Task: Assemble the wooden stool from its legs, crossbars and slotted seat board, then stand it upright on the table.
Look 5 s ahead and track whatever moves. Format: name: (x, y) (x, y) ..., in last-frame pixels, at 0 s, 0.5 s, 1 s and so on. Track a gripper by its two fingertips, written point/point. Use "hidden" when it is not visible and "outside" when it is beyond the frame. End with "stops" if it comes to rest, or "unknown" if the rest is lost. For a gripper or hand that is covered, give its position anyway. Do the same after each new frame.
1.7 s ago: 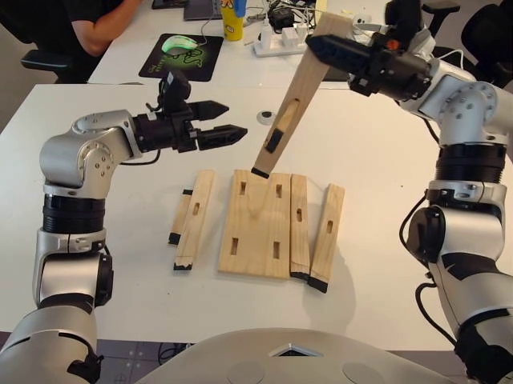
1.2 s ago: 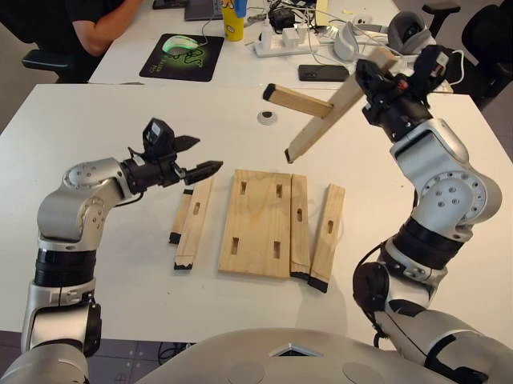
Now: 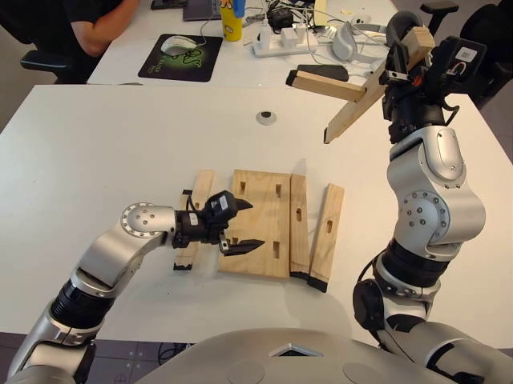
wooden leg with crossbar attached: (376, 86) (359, 88) (348, 91) (344, 92) (331, 119) (322, 140) (320, 145) (317, 150) (319, 154) (319, 151) (318, 148)
short wooden crossbar: (325, 86) (309, 91) (297, 96) (293, 98) (285, 118) (279, 135) (277, 140) (274, 145) (276, 148) (275, 146) (275, 144)
slotted wooden seat board: (258, 223) (258, 223) (259, 219) (255, 200) (251, 183) (249, 179) stops
left gripper: (253, 206)/(265, 242) (265, 233)/(262, 272) (273, 237)/(267, 277) (271, 213)/(270, 250) (273, 167)/(284, 205) (250, 143)/(271, 180) (208, 139)/(234, 172) (166, 135)/(196, 165) (159, 133)/(189, 161) (171, 134)/(199, 163) (173, 137)/(201, 165)
right gripper: (396, 42)/(422, 45) (375, 44)/(401, 46) (360, 46)/(386, 47) (354, 48)/(380, 49) (346, 77)/(370, 78) (339, 98)/(361, 100) (336, 104)/(358, 105) (333, 109)/(355, 110) (335, 114)/(358, 115) (335, 111)/(358, 113) (334, 108)/(357, 110)

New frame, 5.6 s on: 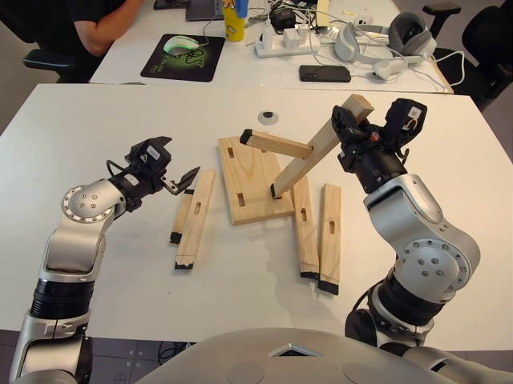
wooden leg with crossbar attached: (319, 146) (319, 140) (320, 146) (320, 146) (316, 147) (310, 149) (306, 150) (306, 150) (307, 150) (306, 148) (303, 144)
short wooden crossbar: (277, 144) (274, 142) (277, 147) (276, 148) (271, 153) (265, 161) (262, 166) (262, 166) (263, 165) (263, 162) (261, 158)
right gripper: (335, 106)/(358, 108) (332, 98)/(355, 99) (333, 106)/(357, 106) (333, 107)/(356, 108) (325, 109)/(349, 110) (314, 114)/(339, 114) (308, 116)/(333, 116) (308, 118)/(333, 117) (310, 119)/(334, 118) (309, 117)/(333, 116) (305, 111)/(329, 110)

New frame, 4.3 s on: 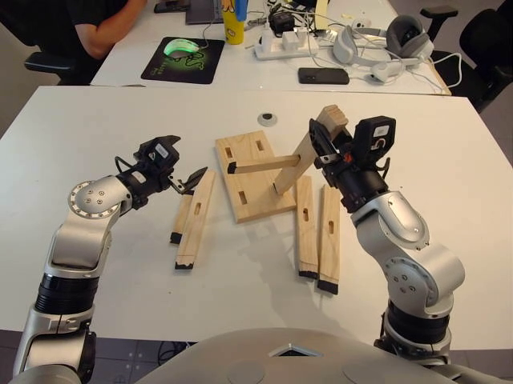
wooden leg with crossbar attached: (307, 150) (304, 146) (306, 142) (309, 139) (308, 138) (309, 138) (309, 138) (309, 138) (308, 140) (307, 143) (308, 145)
left gripper: (180, 138)/(208, 166) (180, 135)/(207, 164) (180, 133)/(207, 162) (180, 133)/(206, 162) (179, 136)/(205, 164) (181, 140)/(207, 167) (184, 140)/(210, 166) (184, 142)/(211, 167) (184, 146)/(212, 170) (186, 149)/(214, 173) (188, 153)/(214, 177)
right gripper: (311, 119)/(335, 118) (306, 113)/(331, 112) (301, 119)/(326, 117) (295, 131)/(325, 129) (312, 64)/(346, 68) (322, 25)/(345, 28) (313, 11)/(328, 11) (319, 0)/(334, 0) (330, 0)/(345, 0) outside (385, 0)/(398, 0)

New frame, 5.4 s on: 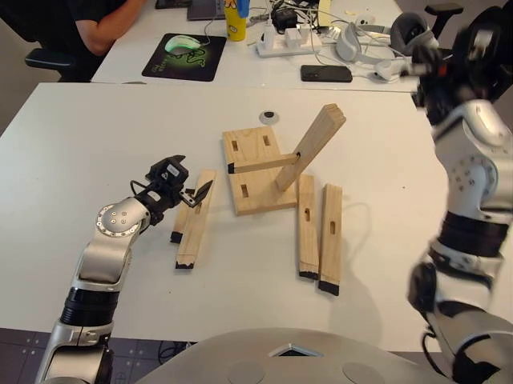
wooden leg with black tip: (329, 238) (329, 238) (329, 238) (335, 237) (340, 236) (344, 234) (349, 230) (402, 125) (426, 30) (336, 68) (261, 98)
left gripper: (186, 156)/(213, 180) (173, 174)/(203, 195) (180, 170)/(208, 193) (181, 169)/(208, 192) (182, 167)/(208, 191) (169, 147)/(199, 172) (152, 122)/(188, 147) (140, 99)/(179, 118) (145, 82)/(175, 98) (198, 50)/(221, 57) (242, 28)/(259, 28)
right gripper: (414, 46)/(426, 45) (356, 189)/(360, 189) (329, 218)/(333, 216) (328, 224)/(342, 222) (327, 231)/(352, 228) (330, 230)/(355, 225) (333, 227)/(356, 219) (388, 126)/(412, 128) (429, 0)/(449, 0) (333, 65)/(353, 58) (256, 121)/(275, 107)

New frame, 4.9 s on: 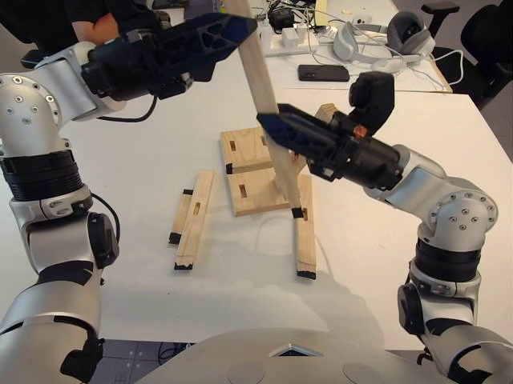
wooden leg with black tip: (264, 98) (252, 99) (252, 108) (252, 116) (247, 125) (226, 132) (204, 139) (190, 145) (206, 147) (222, 149) (214, 153)
left gripper: (240, 24)/(257, 24) (248, 45)/(267, 43) (242, 56)/(259, 60) (235, 68)/(252, 76) (226, 79)/(242, 93) (207, 92)/(223, 107) (188, 104)/(204, 122) (176, 114)/(192, 135) (193, 118)/(208, 140) (210, 122)/(225, 146) (200, 135)/(217, 156)
right gripper: (256, 117)/(277, 104) (252, 138)/(270, 120) (255, 149)/(270, 127) (257, 159)/(270, 134) (258, 171)/(269, 143) (253, 192)/(266, 165) (249, 212)/(263, 186) (246, 227)/(262, 202) (248, 223)/(263, 197) (251, 218)/(265, 192) (251, 218)/(264, 192)

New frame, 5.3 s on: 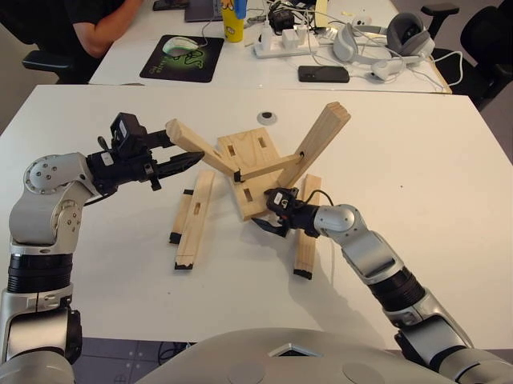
wooden leg with black tip: (205, 153) (196, 162) (200, 157) (205, 161) (212, 169) (211, 164) (213, 161) (211, 159) (211, 163) stops
left gripper: (186, 133)/(204, 154) (178, 139)/(196, 162) (182, 134)/(200, 157) (186, 139)/(205, 161) (190, 151)/(210, 172) (191, 143)/(210, 166) (197, 139)/(214, 162) (189, 139)/(208, 163) (186, 143)/(205, 167) (185, 140)/(203, 166) (186, 138)/(202, 166)

